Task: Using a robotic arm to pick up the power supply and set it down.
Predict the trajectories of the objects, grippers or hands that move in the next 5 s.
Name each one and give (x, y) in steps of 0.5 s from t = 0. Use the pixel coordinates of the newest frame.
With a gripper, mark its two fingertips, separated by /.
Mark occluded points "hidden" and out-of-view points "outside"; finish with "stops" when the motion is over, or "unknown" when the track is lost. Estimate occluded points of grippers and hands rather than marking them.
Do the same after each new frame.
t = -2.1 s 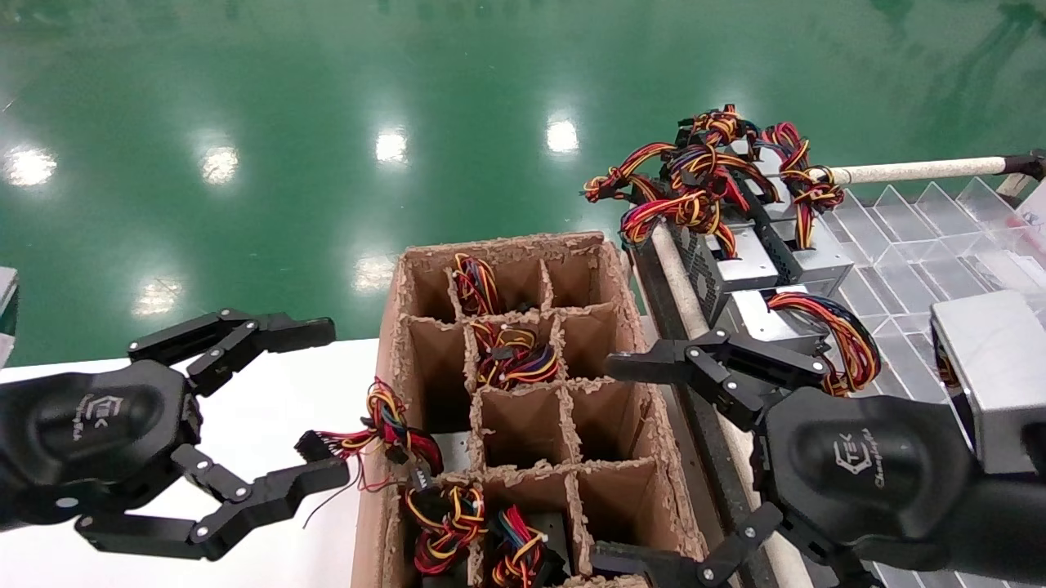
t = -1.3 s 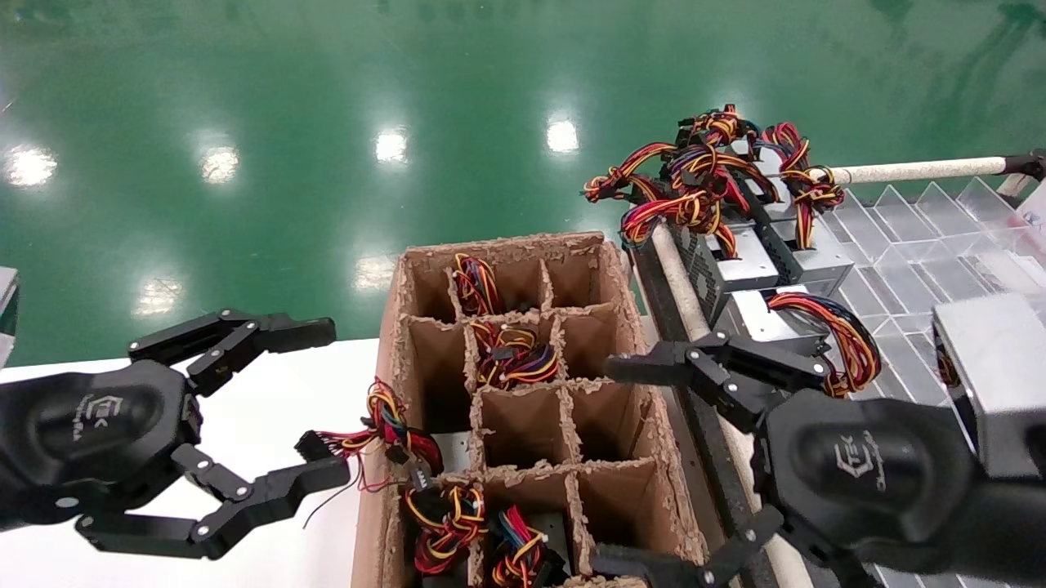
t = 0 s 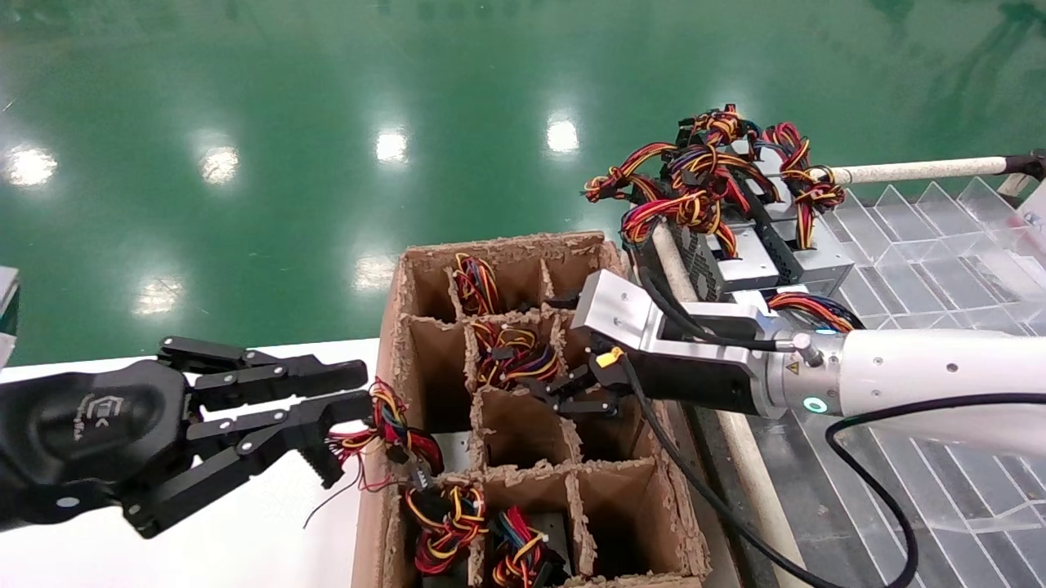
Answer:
grey power supply with coloured cables: (520, 382) (520, 382) (520, 382) (524, 367) (545, 292) (673, 259) (813, 271) (867, 325) (874, 353) (853, 343) (822, 335)
robot's right gripper: (529, 398)/(549, 334) (528, 390)/(541, 351) (532, 378)/(537, 364) (525, 336)/(526, 330) (544, 184)/(546, 177) (716, 38)/(721, 29) (924, 56)/(929, 46) (1001, 147)/(1006, 138) (978, 212)/(982, 205) (903, 208)/(907, 203) (885, 196)/(889, 191)

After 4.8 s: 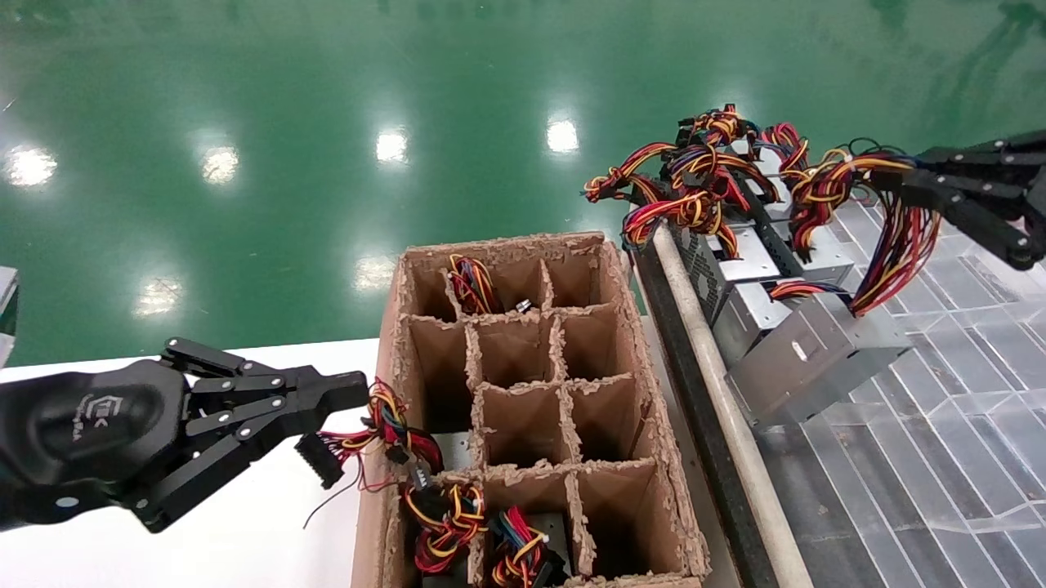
grey power supply with coloured cables: (820, 338) (824, 332) (819, 335) (814, 332) (802, 341) (792, 358) (791, 364) stops
robot's right gripper: (882, 202)/(886, 196) (892, 188)/(896, 183) (858, 194)/(862, 190) (834, 181)/(838, 176) (813, 191)/(817, 186) (789, 228)/(792, 224) (781, 229)/(785, 223) (757, 210)/(772, 189) (718, 251)/(748, 198) (675, 332)/(703, 252) (639, 416)/(659, 314)

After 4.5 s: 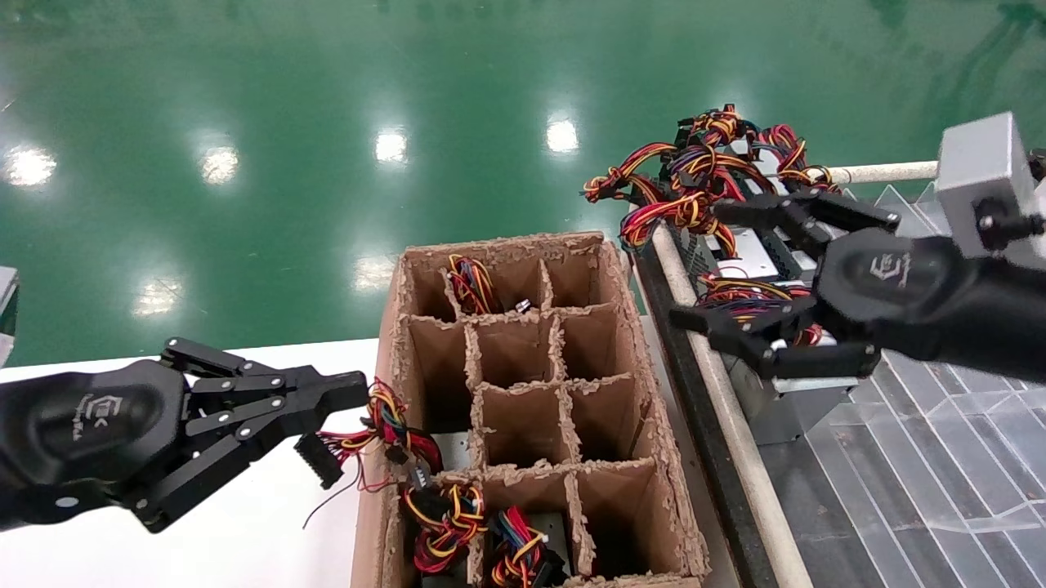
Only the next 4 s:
robot's left gripper: (368, 386)/(367, 379) (368, 393)/(366, 373) (363, 420)/(357, 351) (349, 452)/(340, 331) (342, 462)/(333, 325) stops
robot's right gripper: (675, 332)/(703, 252) (639, 416)/(659, 314) (613, 524)/(620, 388) outside/(605, 430) (606, 580)/(607, 423) stops

